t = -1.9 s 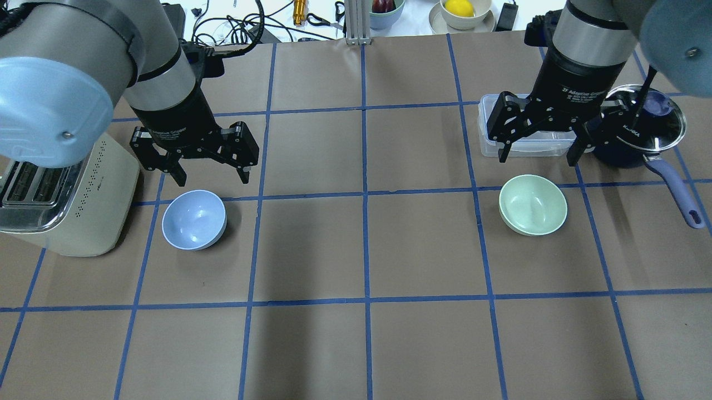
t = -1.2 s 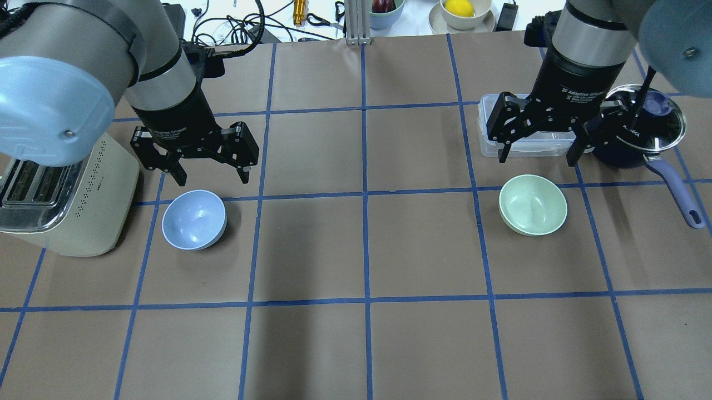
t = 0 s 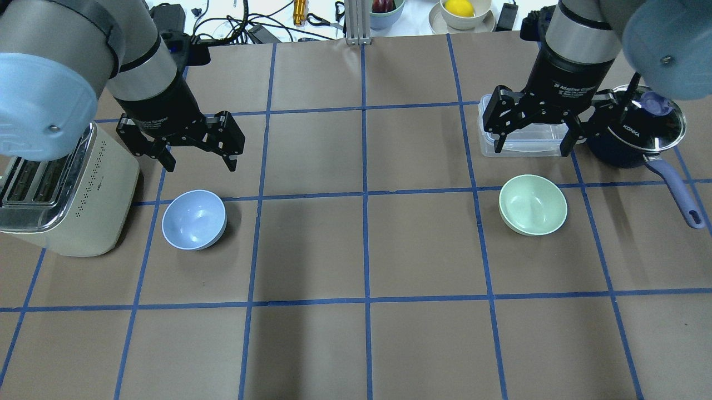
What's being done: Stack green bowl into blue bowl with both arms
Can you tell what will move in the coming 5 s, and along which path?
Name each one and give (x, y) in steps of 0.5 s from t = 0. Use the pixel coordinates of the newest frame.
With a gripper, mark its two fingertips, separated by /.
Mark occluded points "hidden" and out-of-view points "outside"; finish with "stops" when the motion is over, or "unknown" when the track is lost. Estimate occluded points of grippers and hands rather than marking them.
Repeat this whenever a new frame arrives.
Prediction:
blue bowl: (195, 220) (195, 220) (195, 220) (195, 220) (195, 220) (195, 220) (194, 218) (192, 210) (199, 190) (271, 166) (340, 180)
robot's left gripper: (176, 167)/(232, 166) (173, 168)/(229, 167) (147, 168)/(196, 165) (144, 189)/(188, 184) (142, 202)/(184, 196) (149, 220)/(188, 217) (152, 228)/(183, 228) (164, 225)/(168, 225) (163, 194)/(165, 194) (240, 170)/(242, 170) (314, 185)/(316, 185)

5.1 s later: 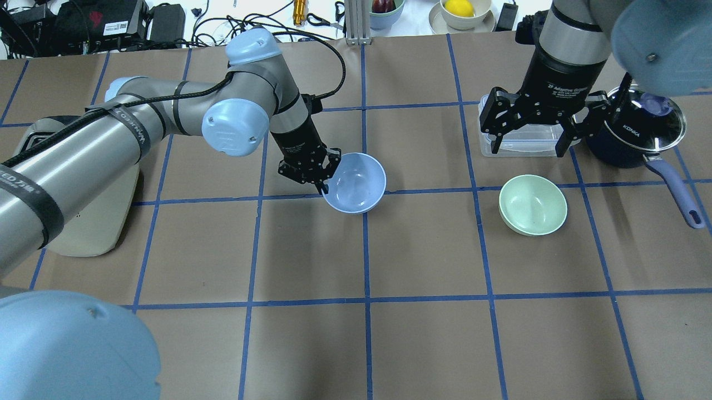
blue bowl: (354, 183) (359, 186) (364, 189) stops
green bowl: (533, 206) (533, 206) (533, 206) (533, 206) (533, 206) (533, 206) (536, 194) (540, 180) (544, 165) (496, 163) (429, 165)
robot's left gripper: (322, 189)/(323, 189) (338, 198)/(341, 198) (304, 178)/(335, 176) (236, 135)/(281, 136) (176, 116)/(225, 118) (166, 119)/(216, 121) (165, 121)/(215, 123) (164, 123)/(214, 125) (164, 123)/(214, 124) (163, 124)/(213, 126) (165, 130)/(215, 132)
robot's right gripper: (496, 149)/(555, 152) (496, 149)/(556, 152) (496, 151)/(555, 153) (494, 156)/(548, 156) (487, 166)/(534, 166) (483, 183)/(527, 185) (485, 202)/(526, 205) (509, 205)/(514, 205) (512, 177)/(514, 177) (458, 138)/(461, 139) (383, 154)/(386, 155)

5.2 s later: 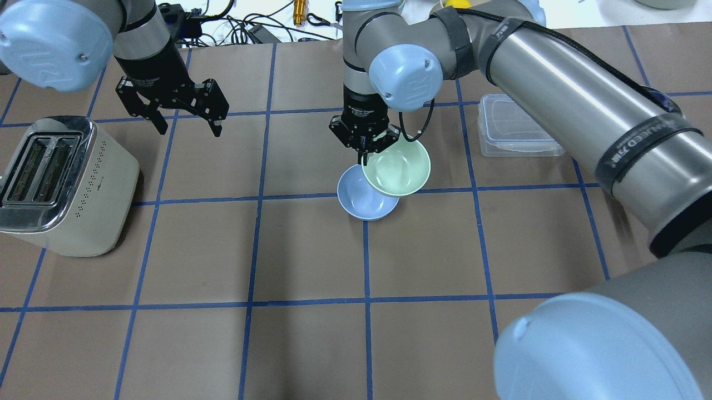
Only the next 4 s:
green bowl: (396, 166) (376, 185) (372, 191) stops
robot's left gripper: (167, 131)/(217, 133) (167, 131)/(217, 133) (167, 131)/(217, 133) (166, 130)/(216, 131) (182, 132)/(234, 132) (206, 144)/(259, 147) (202, 152)/(254, 158) (187, 153)/(241, 159) (183, 155)/(239, 159)
robot's right gripper: (364, 161)/(366, 162) (346, 182)/(348, 182) (338, 184)/(356, 187) (348, 158)/(391, 163) (433, 113)/(485, 113) (486, 107)/(543, 105) (490, 124)/(549, 127) (490, 145)/(549, 149) (498, 165)/(558, 167)

